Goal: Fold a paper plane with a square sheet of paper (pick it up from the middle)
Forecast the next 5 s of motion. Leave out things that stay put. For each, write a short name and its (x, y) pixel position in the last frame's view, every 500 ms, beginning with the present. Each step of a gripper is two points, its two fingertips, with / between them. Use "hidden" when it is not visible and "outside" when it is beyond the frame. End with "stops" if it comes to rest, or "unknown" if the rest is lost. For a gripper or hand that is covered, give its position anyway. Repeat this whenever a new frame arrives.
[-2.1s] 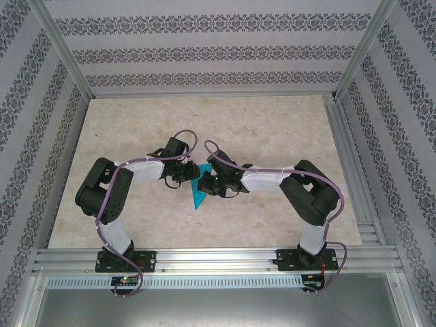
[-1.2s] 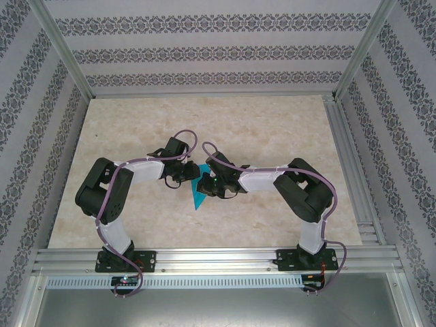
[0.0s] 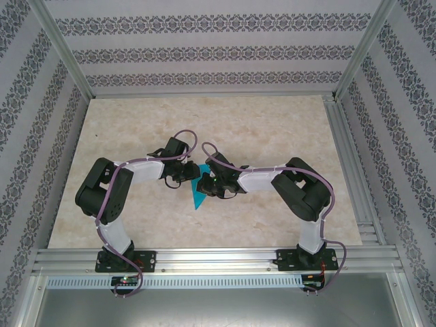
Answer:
robot's left gripper: (194, 176)/(198, 175) (193, 175)/(197, 174) (192, 176)/(197, 175) (192, 176)/(197, 175) (192, 176)/(197, 175) (193, 176)/(197, 175) (193, 176)/(197, 175) (192, 176)/(196, 175) (192, 185)/(193, 185) (195, 190)/(195, 190) (196, 189)/(196, 189)

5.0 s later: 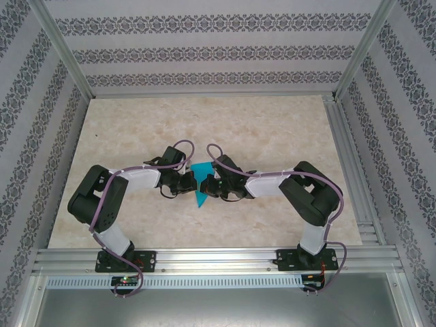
robot's left gripper: (196, 189)/(196, 189) (196, 189)/(196, 189) (196, 189)/(196, 189) (196, 188)/(197, 188) (196, 188)/(196, 187) (196, 187)/(196, 187) (195, 186)/(197, 185) (197, 177)/(202, 176) stops
robot's right gripper: (200, 191)/(201, 191) (200, 199)/(201, 199) (200, 199)/(201, 200) (197, 205)/(198, 205) (195, 205)/(197, 205) (199, 197)/(200, 198) (201, 198)/(202, 199) (201, 198)/(202, 198) (201, 191)/(203, 192) (202, 187)/(204, 188) (203, 187)/(204, 187)

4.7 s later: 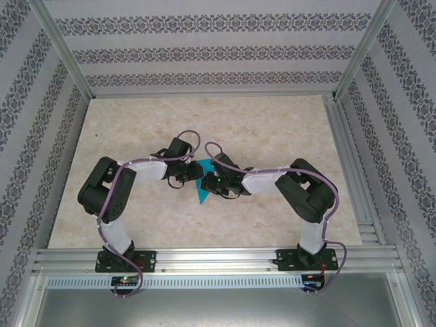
robot's left gripper: (197, 176)/(201, 175) (196, 175)/(198, 175) (197, 186)/(197, 186) stops
robot's right gripper: (203, 187)/(205, 188) (203, 187)/(204, 187) (203, 187)/(204, 187) (203, 186)/(204, 186) (204, 190)/(204, 190) (198, 199)/(198, 199) (197, 201)/(197, 201) (199, 195)/(200, 195) (207, 181)/(208, 181) (209, 178)/(210, 179) (214, 177)/(215, 178)

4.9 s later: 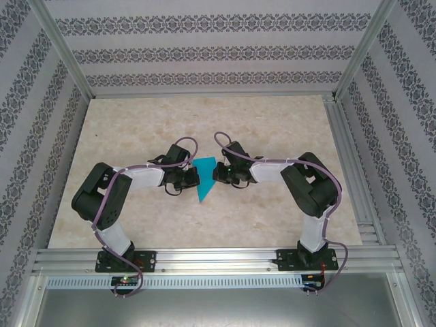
folded turquoise paper: (205, 176) (205, 176) (207, 177) (211, 180) (211, 181) (212, 181) (212, 181) (218, 176) (223, 173) stops
robot's left gripper: (197, 183)/(198, 183) (197, 183)/(198, 183) (197, 183)/(198, 183) (198, 181)/(201, 180) (194, 184)/(199, 183) (197, 187)/(200, 187) (196, 185)/(198, 185) (194, 181)/(202, 180) (194, 167)/(209, 172) (205, 178)/(215, 188) (213, 180)/(219, 189)
robot's right gripper: (214, 178)/(215, 178) (214, 173)/(215, 173) (216, 178)/(217, 178) (218, 182)/(226, 185) (222, 180)/(232, 187) (216, 184)/(224, 189) (209, 185)/(215, 189) (215, 186)/(215, 186) (223, 174)/(223, 174) stops

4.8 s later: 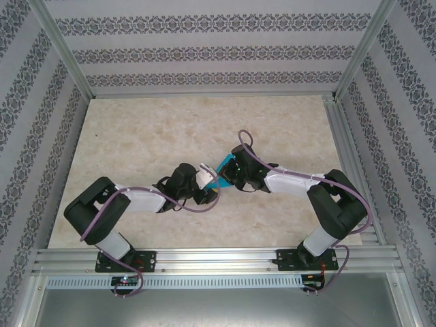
robot's left gripper: (209, 180)/(217, 191) (214, 178)/(218, 183) (217, 182)/(218, 184) (223, 182)/(223, 183) (219, 184)/(220, 184) (217, 184)/(217, 184) (215, 184)/(216, 183) (214, 185)/(218, 184) (216, 178)/(220, 180) (217, 177)/(218, 177) (215, 176)/(216, 176)
robot's right gripper: (220, 175)/(221, 175) (221, 174)/(221, 175) (224, 168)/(232, 176) (230, 172)/(239, 178) (231, 176)/(238, 180) (224, 174)/(231, 178) (224, 177)/(231, 181) (223, 175)/(232, 181) (223, 175)/(232, 181) (222, 172)/(231, 178) (220, 172)/(228, 177)

